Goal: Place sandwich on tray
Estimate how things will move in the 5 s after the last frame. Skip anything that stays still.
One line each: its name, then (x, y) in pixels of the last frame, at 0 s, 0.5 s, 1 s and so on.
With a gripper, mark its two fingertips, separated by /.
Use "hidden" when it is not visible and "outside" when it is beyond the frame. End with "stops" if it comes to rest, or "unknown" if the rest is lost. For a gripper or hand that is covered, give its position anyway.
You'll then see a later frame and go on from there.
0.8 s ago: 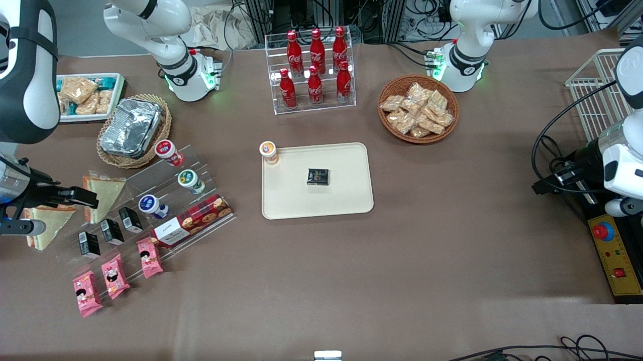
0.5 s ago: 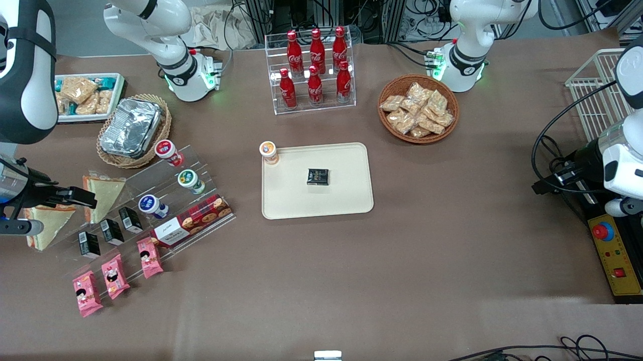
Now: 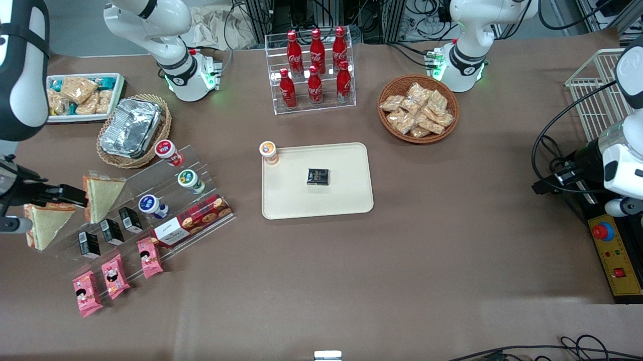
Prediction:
wrapped triangular sandwich: (46, 222) (46, 222) (46, 222) (46, 222) (46, 222) (40, 225) (33, 228) (93, 229) (160, 230) (230, 230) (305, 213)
gripper: (48, 202)/(85, 203) outside/(35, 197) outside/(16, 200) (25, 197)/(45, 215) (32, 206)/(49, 223) (44, 215)/(52, 223) (36, 224)/(41, 226) (39, 230)/(47, 230) (137, 225)/(144, 222) (219, 218)/(225, 214) (286, 210)/(289, 205)

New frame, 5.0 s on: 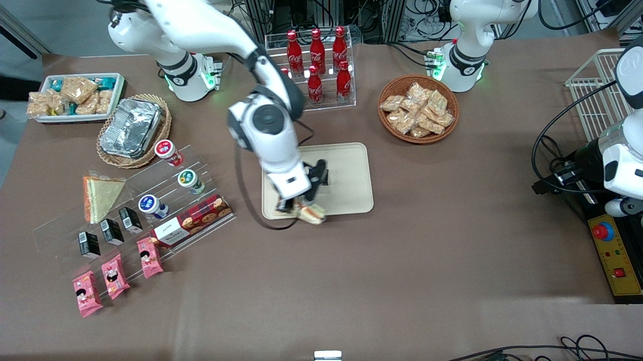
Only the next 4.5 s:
gripper: (292, 209)/(294, 204) (305, 212)/(305, 207) (310, 205)/(310, 200) (307, 206)/(306, 201) (307, 212)/(305, 196) (294, 219)/(294, 193) (232, 229)/(240, 200) (148, 243)/(168, 215) (97, 216)/(128, 203) (83, 191)/(115, 193)

